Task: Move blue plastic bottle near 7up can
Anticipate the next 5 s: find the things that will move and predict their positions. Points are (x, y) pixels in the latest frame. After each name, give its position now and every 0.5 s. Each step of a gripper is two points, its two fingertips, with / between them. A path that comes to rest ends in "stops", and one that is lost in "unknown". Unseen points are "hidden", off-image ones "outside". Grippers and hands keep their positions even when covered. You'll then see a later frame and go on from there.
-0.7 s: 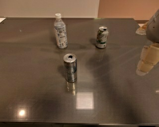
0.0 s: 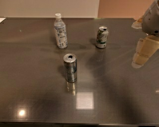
robot gripper: (135, 66)/(132, 26) (122, 50)/(119, 13) (105, 38)/(106, 5) (90, 31)/(93, 1) (78, 30)/(83, 4) (68, 28)/(75, 6) (61, 24)/(69, 5) (58, 24)/(66, 7) (56, 24)/(64, 7) (56, 24)/(63, 8) (57, 28)/(64, 12)

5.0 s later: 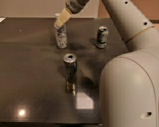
clear plastic bottle with blue label: (61, 32) (61, 32) (61, 32) (61, 32) (61, 31) (65, 29) (72, 27) (80, 26) (85, 28) (88, 30) (91, 31)
robot gripper: (57, 28)/(64, 12) (56, 30)/(63, 14) (55, 32)/(62, 16) (55, 32)/(60, 20) (57, 31)/(60, 22) (61, 28)/(65, 19) (68, 26)/(72, 17) (76, 25)/(80, 16) (82, 26)/(85, 18) (85, 28)/(89, 19) (88, 29)/(91, 20)

